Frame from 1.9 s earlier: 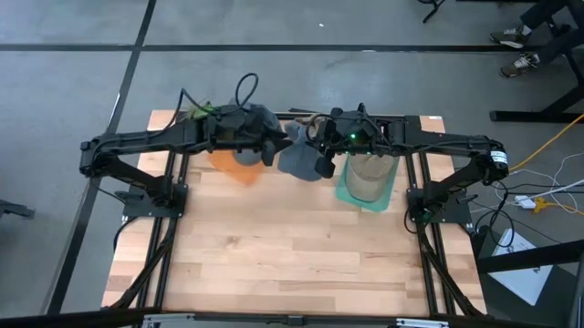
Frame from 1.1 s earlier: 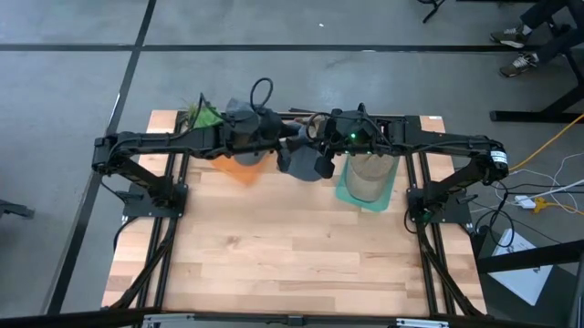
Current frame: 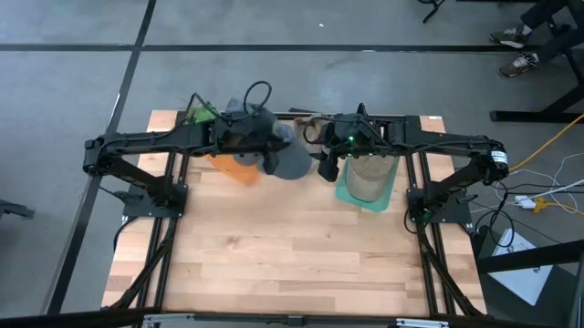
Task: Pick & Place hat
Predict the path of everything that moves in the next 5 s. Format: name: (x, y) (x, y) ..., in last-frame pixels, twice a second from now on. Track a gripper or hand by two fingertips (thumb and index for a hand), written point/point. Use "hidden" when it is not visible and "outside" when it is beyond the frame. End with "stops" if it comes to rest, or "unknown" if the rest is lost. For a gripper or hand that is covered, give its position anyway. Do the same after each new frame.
blue-grey cap: (287, 151) (257, 154) (247, 151) (243, 148) (241, 145) (243, 143) (245, 141) (249, 140) (251, 138) stops
human hand: outside outside outside outside outside outside outside outside (172, 319)/(158, 317) (190, 317)/(166, 316) (172, 307)/(146, 321)
robot's left gripper: (289, 142)/(290, 143) (256, 150)/(256, 151) (243, 142)/(243, 143) (230, 134)/(229, 135) (235, 141)/(234, 142) (240, 133)/(239, 133) (235, 136)/(235, 137) (241, 135)/(240, 137) (243, 131)/(242, 133) (253, 114)/(252, 122) (238, 91)/(241, 105)
robot's right gripper: (310, 155)/(314, 143) (313, 158)/(318, 145) (313, 158)/(318, 144) (316, 147)/(323, 133) (316, 146)/(323, 132) (316, 146)/(324, 133) (316, 146)/(324, 133) (316, 146)/(324, 134) (310, 152)/(319, 142) (308, 159)/(317, 149) (308, 158)/(317, 149)

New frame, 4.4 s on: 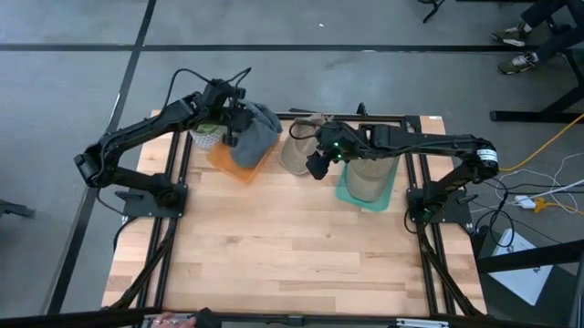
beige cap: (304, 145) (304, 145) (305, 145) (306, 144) (307, 144) (307, 143) (306, 143) (300, 141) (297, 136) (295, 127) (292, 111)
human hand: (194, 319)/(172, 314) (172, 307)/(146, 321) outside outside outside outside outside outside outside outside outside
robot's left gripper: (253, 116)/(252, 122) (241, 95)/(243, 109) (241, 92)/(247, 106) (243, 87)/(248, 102) (243, 104)/(247, 117) (246, 113)/(249, 127) stops
robot's right gripper: (308, 158)/(317, 149) (308, 159)/(317, 149) (308, 156)/(318, 147) (305, 169)/(312, 157) (293, 176)/(305, 175) (295, 180)/(307, 180) (301, 163)/(313, 165) (311, 158)/(313, 159) (313, 156)/(314, 156) (324, 135)/(324, 134) (325, 107)/(326, 107)

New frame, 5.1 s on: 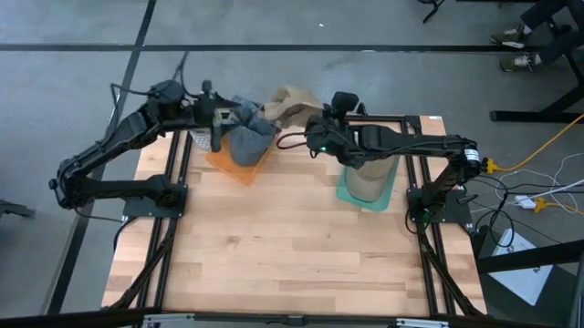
beige cap: (292, 108) (282, 106) (271, 105) (262, 105) (258, 108) (253, 124) (254, 127) (254, 127) (252, 118) (253, 115) (231, 98)
robot's left gripper: (243, 107)/(246, 123) (252, 112)/(252, 127) (277, 102)/(279, 117) (249, 80)/(255, 97) (233, 82)/(240, 99) (218, 95)/(224, 112) (236, 95)/(241, 111) (240, 100)/(243, 114) (230, 84)/(230, 85) (232, 71)/(233, 71) (228, 72)/(228, 72)
robot's right gripper: (325, 105)/(326, 105) (318, 99)/(318, 98) (299, 104)/(300, 103) (301, 105)/(302, 104) (301, 105)/(302, 104) (294, 117)/(294, 115) (288, 123)/(289, 122) (292, 120)/(292, 119) (293, 118)/(293, 117) (287, 117)/(288, 115) (276, 127)/(285, 117)

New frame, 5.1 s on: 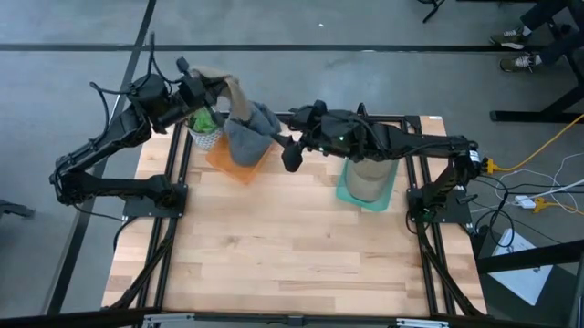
beige cap: (225, 94) (261, 157) (248, 155) (248, 159) (254, 157) (261, 155) (269, 154) (276, 152) (271, 157) (263, 165) (259, 172)
robot's left gripper: (232, 77)/(232, 77) (245, 119)/(245, 119) (253, 135)/(253, 135) (257, 138)/(257, 138) (253, 135)/(252, 137) (238, 112)/(239, 124) (256, 117)/(258, 127) (272, 133)/(274, 142) (273, 139)/(274, 144) (264, 152)/(264, 153) (258, 157)/(258, 157)
robot's right gripper: (272, 133)/(282, 120) (267, 147)/(273, 130) (257, 152)/(262, 136) (256, 155)/(258, 144) (259, 149)/(260, 149) (266, 146)/(267, 145) (277, 140)/(277, 140) (279, 141)/(279, 140) (278, 141)/(278, 141) (273, 156)/(277, 145) (273, 155)/(278, 139)

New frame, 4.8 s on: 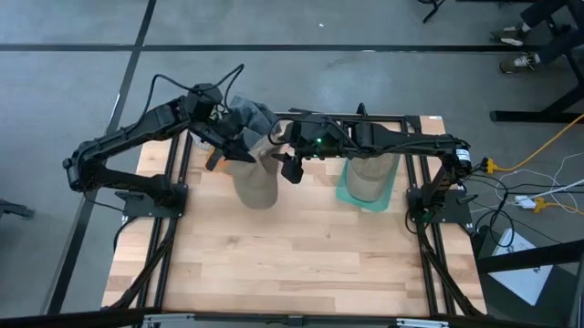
beige cap: (258, 170) (261, 174) (249, 193) (251, 188) (247, 182) (256, 163) (258, 156) (260, 150) (269, 146) (305, 154) (341, 161)
robot's left gripper: (256, 160)/(256, 161) (259, 155)/(259, 156) (241, 167)/(240, 167) (232, 177)/(231, 177) (247, 162)/(247, 162) (263, 139)/(263, 139) (267, 126)/(267, 126) (267, 127)/(267, 128) (266, 121)/(266, 123) (264, 115)/(265, 130) (261, 117)/(263, 134)
robot's right gripper: (273, 156)/(278, 140) (274, 156)/(275, 147) (275, 175)/(275, 175) (274, 178)/(273, 175) (270, 167)/(269, 154) (273, 133)/(280, 121) (277, 130)/(288, 121) (266, 133)/(276, 120) (269, 131)/(270, 130) (291, 132)/(291, 132) (341, 147)/(341, 147)

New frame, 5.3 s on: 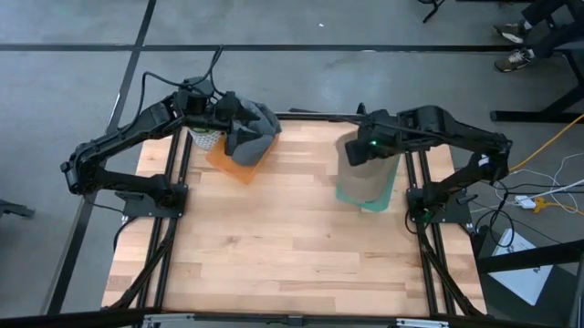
robot's left gripper: (260, 120)/(261, 136) (260, 120)/(261, 136) (260, 121)/(261, 136) (260, 120)/(261, 136) (260, 119)/(262, 135) (260, 119)/(262, 135) (261, 118)/(263, 134) (263, 117)/(265, 132) (266, 127)/(267, 141) (272, 136)/(272, 149) (269, 152)/(268, 164)
robot's right gripper: (364, 149)/(364, 149) (373, 156)/(373, 155) (371, 163)/(372, 163) (366, 170)/(369, 170) (358, 172)/(362, 172) (343, 182)/(356, 181) (341, 178)/(342, 168) (371, 170)/(370, 155) (379, 186)/(374, 169) (370, 192)/(367, 176) (364, 191)/(363, 177)

